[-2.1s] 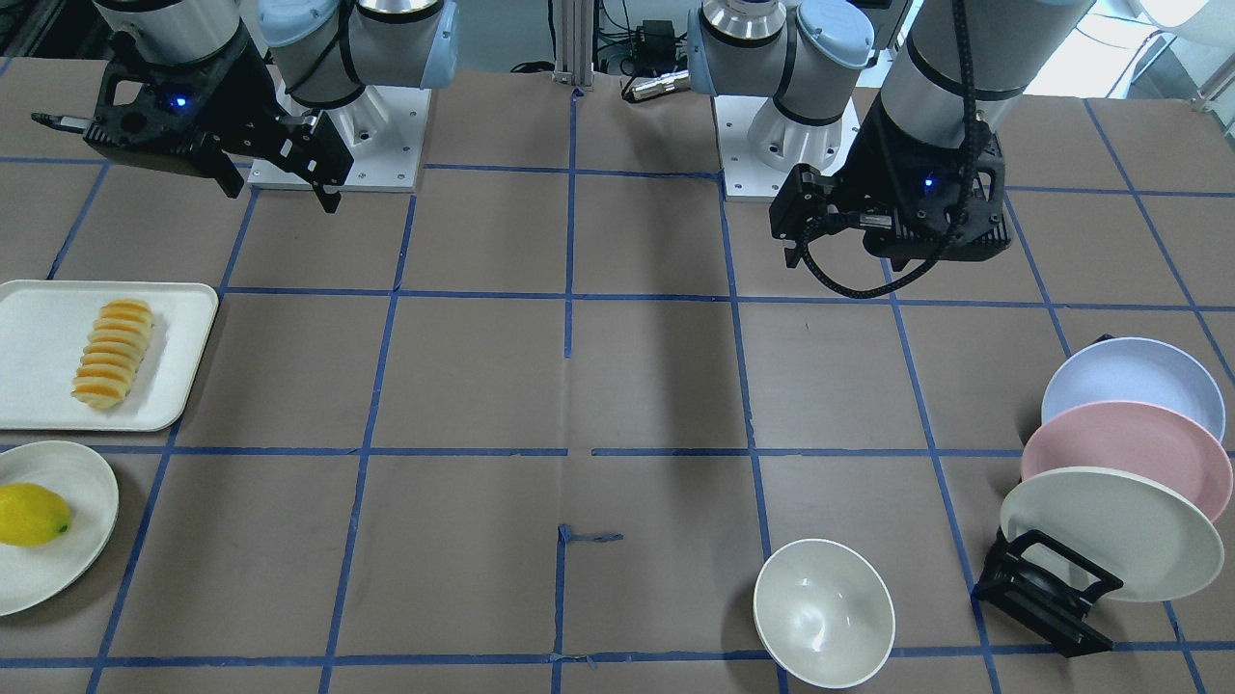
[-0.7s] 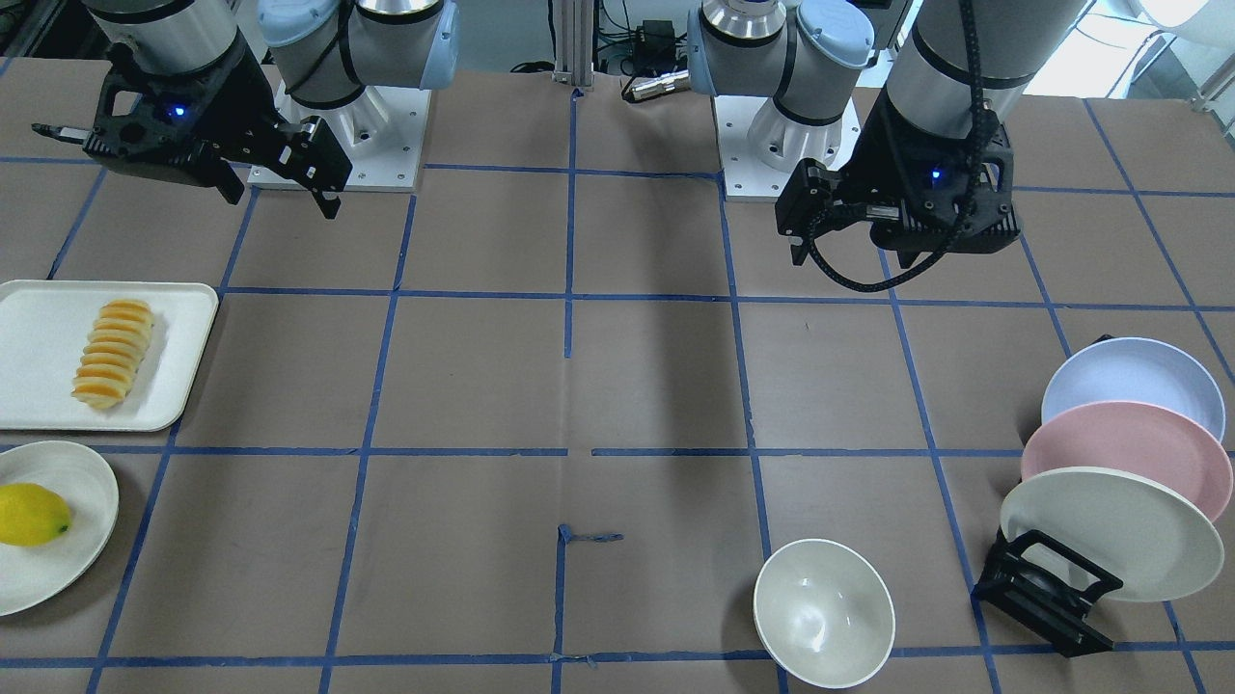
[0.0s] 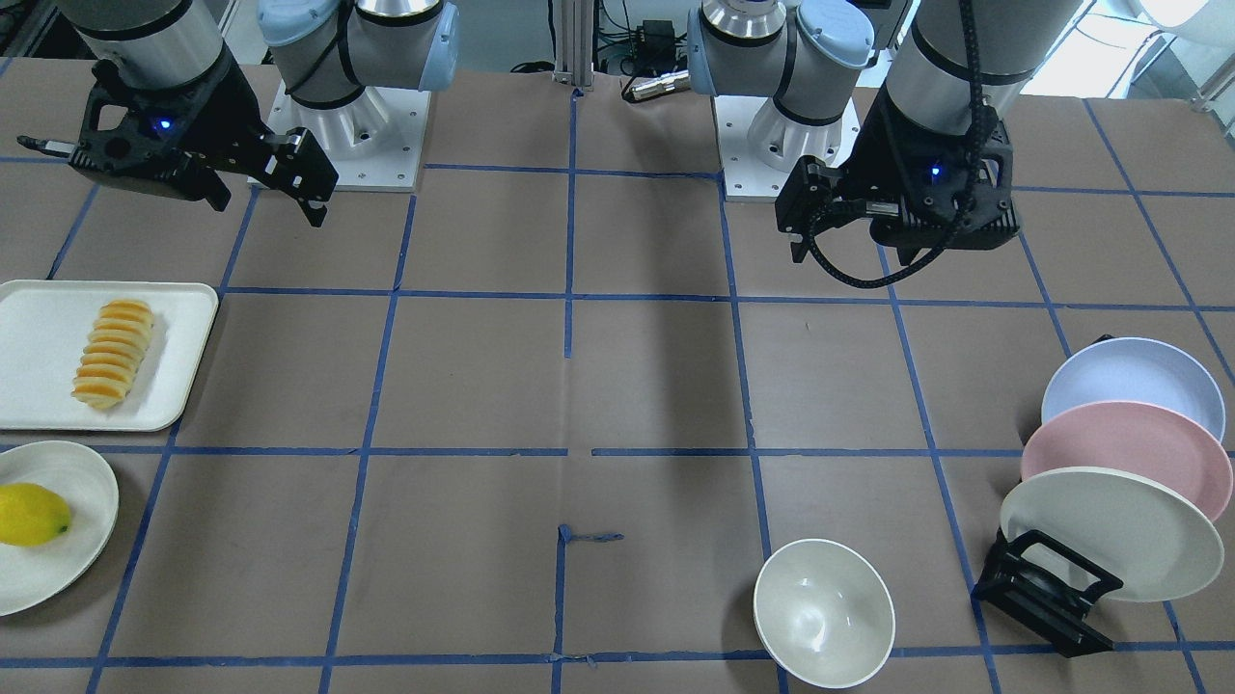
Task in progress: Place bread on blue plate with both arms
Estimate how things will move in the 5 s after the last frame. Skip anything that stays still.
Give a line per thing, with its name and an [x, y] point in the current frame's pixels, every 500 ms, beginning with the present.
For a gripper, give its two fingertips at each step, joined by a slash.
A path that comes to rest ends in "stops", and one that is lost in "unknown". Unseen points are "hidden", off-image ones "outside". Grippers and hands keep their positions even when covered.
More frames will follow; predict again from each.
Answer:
robot's left gripper: [896, 257]/[800, 255] [896, 257]/[800, 255] [898, 257]/[802, 254] [898, 256]/[802, 253] [898, 255]/[801, 253] [943, 259]/[848, 263] [1125, 252]/[1053, 281] outside/[1203, 329] outside/[1220, 362] outside/[1198, 383] [1205, 365]/[1185, 383]
robot's right gripper: [317, 220]/[229, 205] [264, 242]/[178, 228] [205, 262]/[118, 249] [125, 292]/[39, 288] [69, 345]/outside [87, 368]/[12, 362] [119, 367]/[45, 360] [141, 367]/[70, 360] [143, 367]/[73, 361] [136, 365]/[80, 360] [110, 364]/[96, 363]

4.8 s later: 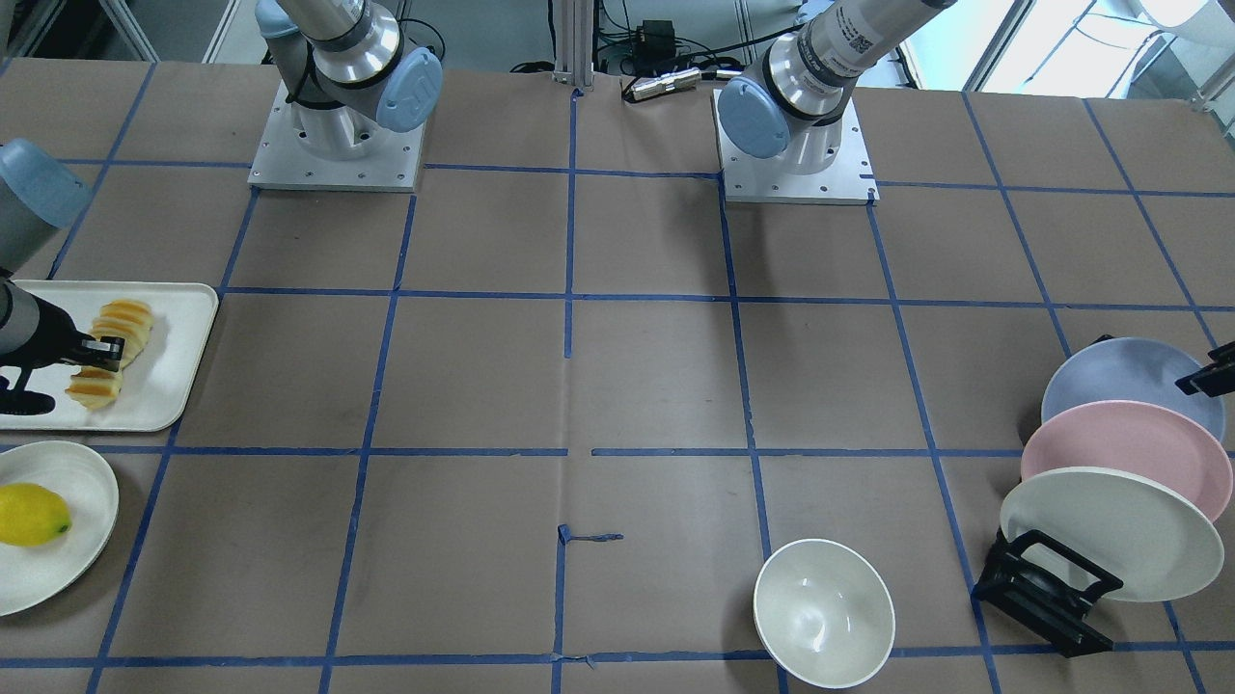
ridged yellow bread loaf: [110, 353] [92, 341] [73, 329] [115, 317] [199, 305] [277, 298] [327, 313] [378, 328] [450, 363] [523, 397] [536, 398]
blue plate: [1133, 397] [1138, 372] [1142, 348] [1073, 335] [953, 331] [830, 335] [697, 376] [564, 416] [535, 426] stops
robot's left gripper: [1215, 360]/[1184, 388] [1197, 365]/[1197, 365] [1215, 327]/[1215, 327] [1180, 253]/[1180, 253] [1063, 242]/[1063, 242] [895, 303]/[895, 303] [733, 386]/[733, 386] [615, 399]/[615, 399] [614, 403]/[607, 405] [676, 399]/[626, 415] [747, 340]/[673, 357]
robot's right gripper: [119, 364]/[96, 362] [86, 355]/[72, 354] [39, 333]/[25, 332] [115, 332]/[105, 331] [195, 311]/[185, 310] [284, 304]/[274, 303] [340, 310]/[329, 309] [375, 330]/[366, 330] [456, 381]/[446, 381] [519, 406]/[511, 405] [559, 421]/[551, 420]

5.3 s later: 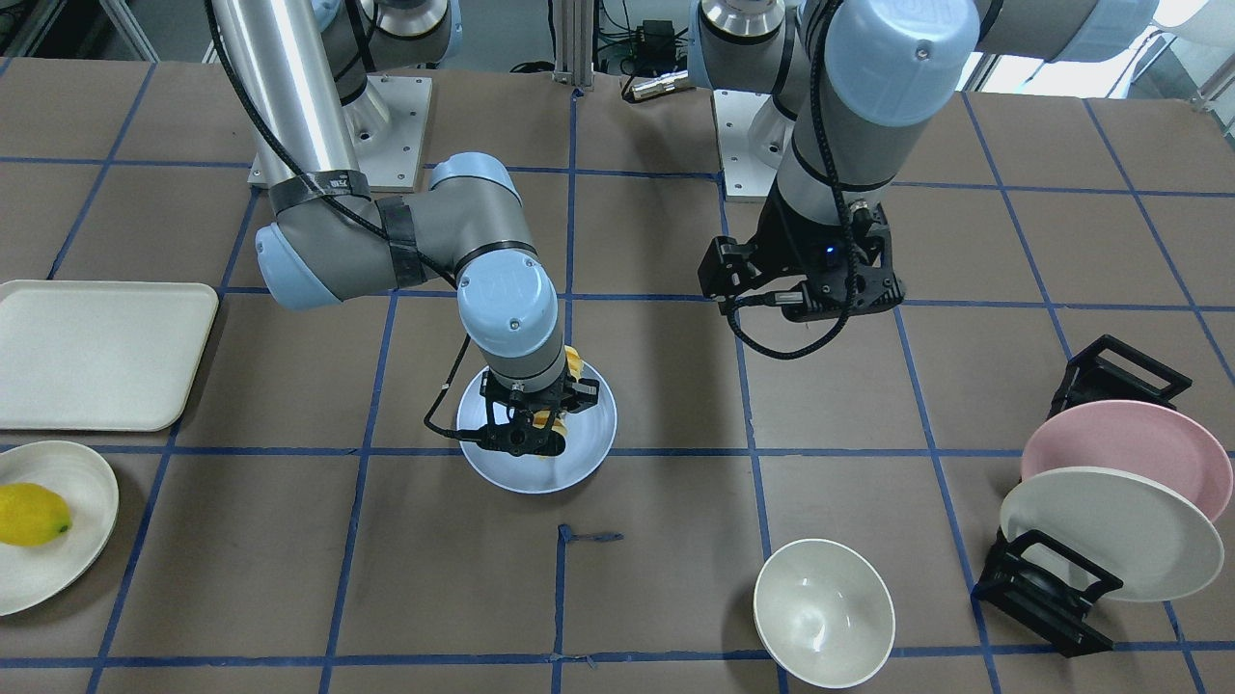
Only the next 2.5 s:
robot's left gripper: [809, 298]/[726, 309] [847, 260]/[759, 267] [835, 254]/[747, 257] stops
robot's right gripper: [555, 409]/[541, 408] [562, 408]/[511, 404] [572, 406]/[502, 400] [538, 386]/[461, 377] [395, 308]/[309, 295] [313, 216]/[221, 194]

